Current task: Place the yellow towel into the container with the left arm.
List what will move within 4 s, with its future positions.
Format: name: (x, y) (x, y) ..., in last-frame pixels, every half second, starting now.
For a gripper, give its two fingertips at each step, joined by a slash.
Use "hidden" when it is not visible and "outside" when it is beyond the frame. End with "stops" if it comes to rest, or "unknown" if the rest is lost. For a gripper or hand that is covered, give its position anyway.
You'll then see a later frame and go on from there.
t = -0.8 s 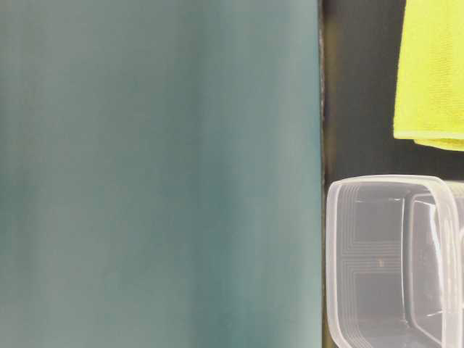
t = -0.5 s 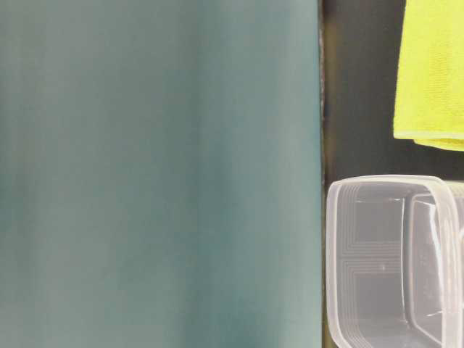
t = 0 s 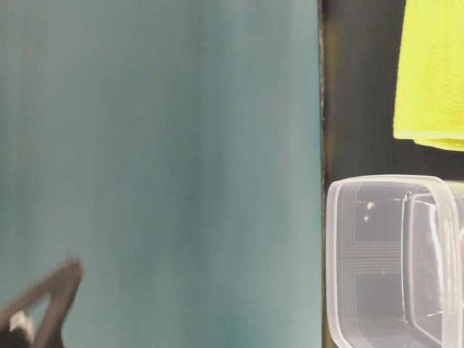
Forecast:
yellow towel: (434, 74) (434, 74) (434, 74) (434, 74) (439, 74) (305, 106) (220, 159) (305, 266) (330, 268)
black robot gripper: (78, 265)/(72, 260) (144, 125)/(141, 117) (337, 76)/(334, 68) (463, 43)/(463, 32) (463, 64)/(463, 35) (289, 117)/(287, 96) (172, 187)/(169, 170) (259, 292)/(257, 271) (292, 287)/(291, 272)

